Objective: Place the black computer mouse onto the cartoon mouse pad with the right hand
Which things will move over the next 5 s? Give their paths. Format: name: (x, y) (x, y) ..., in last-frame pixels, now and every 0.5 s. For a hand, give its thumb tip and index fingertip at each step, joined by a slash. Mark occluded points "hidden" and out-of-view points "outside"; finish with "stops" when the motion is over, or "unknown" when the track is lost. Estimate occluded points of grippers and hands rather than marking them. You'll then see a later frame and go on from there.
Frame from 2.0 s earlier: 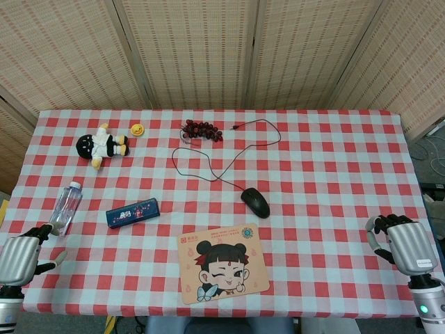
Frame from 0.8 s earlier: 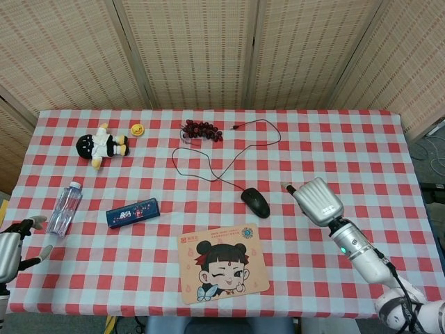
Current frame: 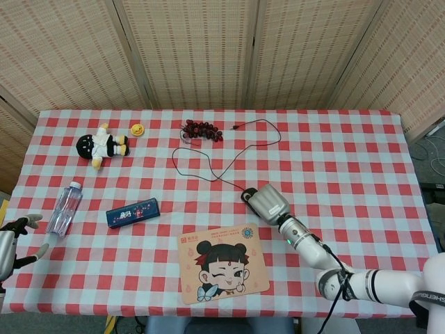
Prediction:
black wired computer mouse: (255, 202) (255, 202) (255, 202) (265, 201) (276, 201) (284, 201) stops
left robot hand: (48, 244)/(42, 216) (46, 244)/(40, 216) (44, 243)/(37, 216) (44, 243)/(38, 216) (46, 244)/(40, 216) (48, 244)/(42, 216) (50, 245)/(44, 217) (55, 247)/(51, 218) stops
right robot hand: (254, 209)/(245, 196) (251, 210)/(241, 200) (250, 210)/(240, 200) (259, 208)/(250, 198) (271, 207)/(262, 195) (282, 206)/(274, 192) (293, 208)/(284, 194) (313, 213)/(305, 200) (315, 218)/(304, 200) (312, 224)/(301, 206) (303, 227)/(292, 211)

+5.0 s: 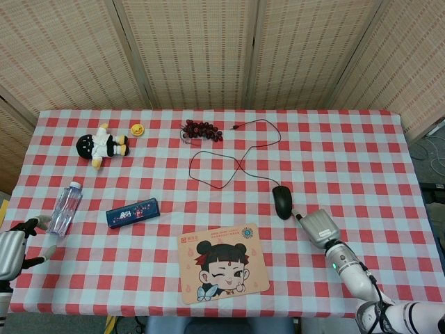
black wired computer mouse: (282, 202) (276, 202) (274, 202) (273, 202) (273, 202) (273, 202) (273, 202) (273, 202) (273, 202) (274, 202) (270, 206)
left robot hand: (56, 246)/(51, 218) (55, 246)/(51, 218) (55, 246)/(51, 218) (51, 244)/(46, 217) (49, 244)/(44, 216) stops
right robot hand: (305, 227)/(293, 211) (291, 225)/(279, 209) (285, 218)/(268, 201) (274, 209)/(259, 191) (270, 204)/(257, 183) (270, 203)/(261, 184) (267, 204)/(260, 189) (265, 206)/(258, 194) (264, 205)/(258, 194) (265, 204)/(261, 192) (261, 210)/(256, 198)

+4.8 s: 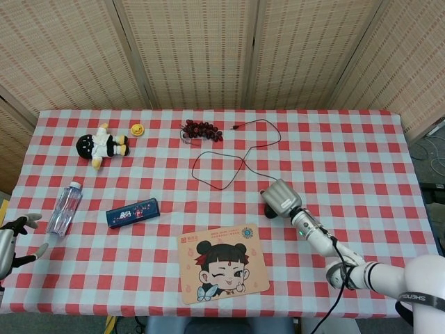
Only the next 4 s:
black wired computer mouse: (275, 202) (263, 213) (249, 226) (234, 245) (225, 256) (221, 260) stops
left robot hand: (47, 244)/(42, 216) (44, 243)/(37, 215) (40, 242)/(33, 214) (35, 241)/(28, 214) (32, 240)/(23, 214) (31, 241)/(23, 214) (32, 241)/(24, 214) (50, 248)/(46, 219) (67, 255)/(66, 226)
right robot hand: (266, 204)/(261, 192) (254, 219)/(248, 207) (240, 236)/(233, 224) (224, 258)/(219, 247) (215, 270)/(208, 261) (211, 275)/(203, 266) (219, 270)/(206, 251) (278, 239)/(270, 216) (338, 233)/(334, 205)

